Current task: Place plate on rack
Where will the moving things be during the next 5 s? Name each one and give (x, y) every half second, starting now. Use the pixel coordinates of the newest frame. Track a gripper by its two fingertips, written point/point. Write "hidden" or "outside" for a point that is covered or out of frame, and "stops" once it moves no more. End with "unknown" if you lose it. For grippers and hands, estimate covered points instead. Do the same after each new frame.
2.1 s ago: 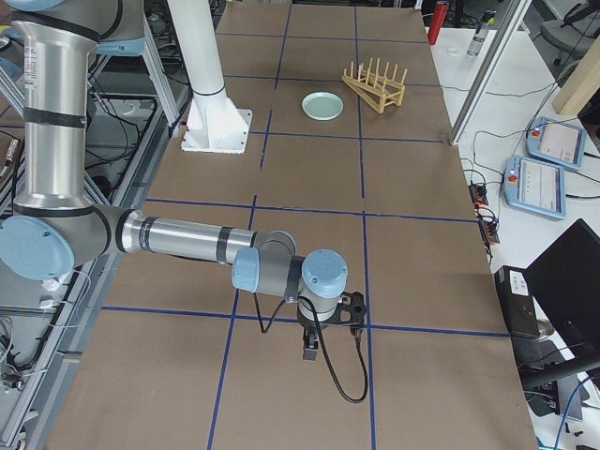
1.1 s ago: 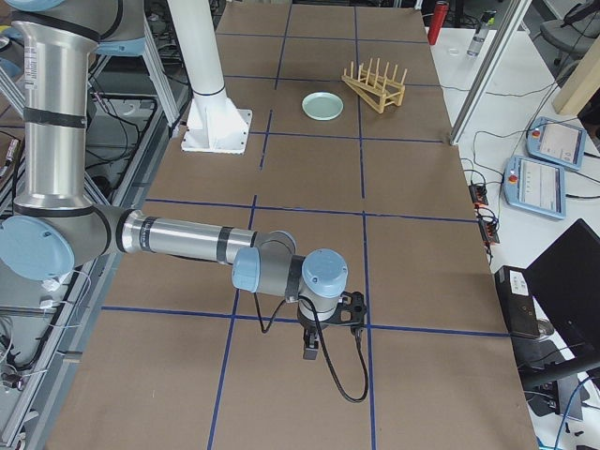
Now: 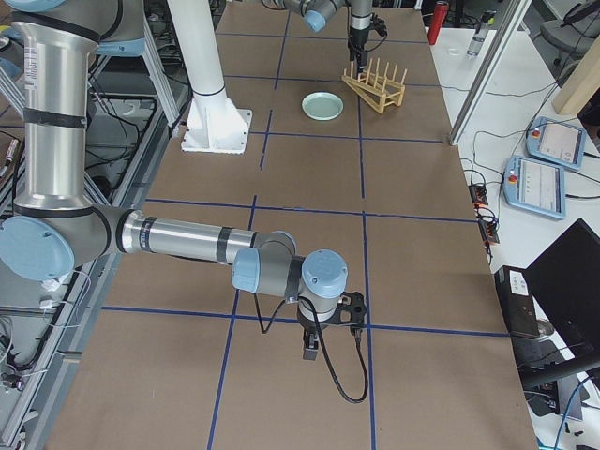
pale green plate: (322, 106) (322, 106) (322, 106) (322, 105) (322, 105) (322, 102) (326, 99) (350, 75) (378, 44) (394, 34) (399, 41)
robot's left gripper: (351, 64)/(358, 75) (340, 97)/(347, 110) (330, 114)/(333, 122) (328, 117)/(330, 122) (328, 118)/(329, 121) (328, 120)/(329, 121) (331, 112)/(332, 112) (350, 79)/(351, 79) (389, 32)/(390, 32) (409, 15)/(409, 15) (411, 19)/(412, 18)

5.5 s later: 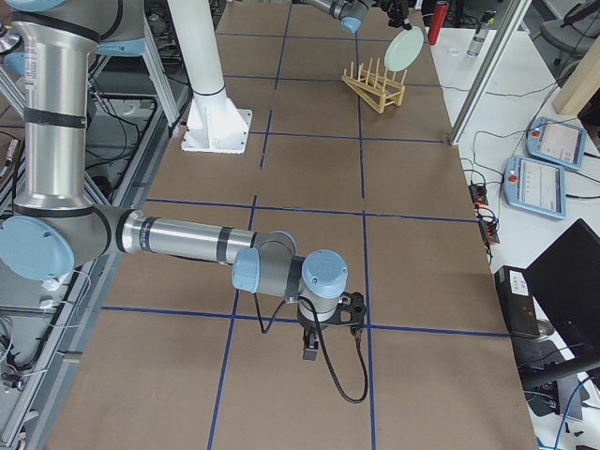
pale green plate: (404, 49) (399, 56) (393, 64) (392, 68) stops
robot's left gripper: (408, 35)/(408, 34) (403, 42)/(403, 41) (396, 51)/(396, 51) (395, 56)/(398, 51) (382, 49)/(391, 44) (370, 23)/(373, 27) outside outside outside outside outside

